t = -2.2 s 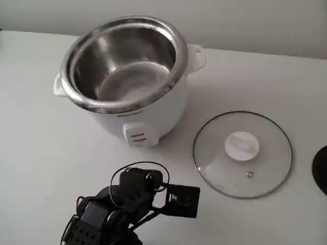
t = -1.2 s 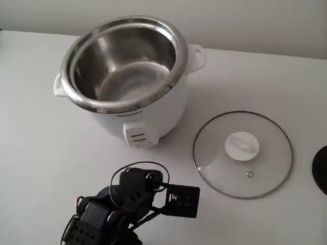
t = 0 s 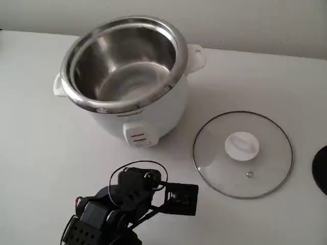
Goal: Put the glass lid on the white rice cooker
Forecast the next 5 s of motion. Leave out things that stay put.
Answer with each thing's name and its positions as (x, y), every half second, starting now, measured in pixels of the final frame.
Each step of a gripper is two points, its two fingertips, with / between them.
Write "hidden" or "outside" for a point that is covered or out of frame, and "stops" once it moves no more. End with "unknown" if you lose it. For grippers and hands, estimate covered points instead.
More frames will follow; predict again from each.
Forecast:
glass lid with white knob: (243, 154) (243, 154) (243, 154) (243, 154) (243, 154) (240, 157) (223, 131) (203, 97) (184, 63) (159, 60) (133, 57)
gripper: (160, 176)/(160, 176) (181, 165)/(181, 164) (212, 148)/(213, 136) (240, 136)/(242, 124) (248, 129)/(248, 128) (244, 133)/(244, 133) (258, 109)/(258, 109) (266, 68)/(266, 68) (167, 11)/(167, 11) (97, 16)/(97, 16) (92, 15)/(92, 15)

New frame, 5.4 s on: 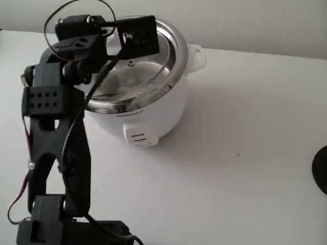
glass lid with white knob: (113, 55) (121, 56) (124, 52) (125, 54) (125, 55) (126, 60) stops
gripper: (101, 16)/(101, 16) (111, 17)/(111, 17) (117, 12)/(117, 12) (118, 12)/(118, 12) (124, 18)/(122, 4) (143, 55)/(141, 34) (136, 102)/(136, 101) (148, 176)/(148, 176) (156, 193)/(156, 193) stops

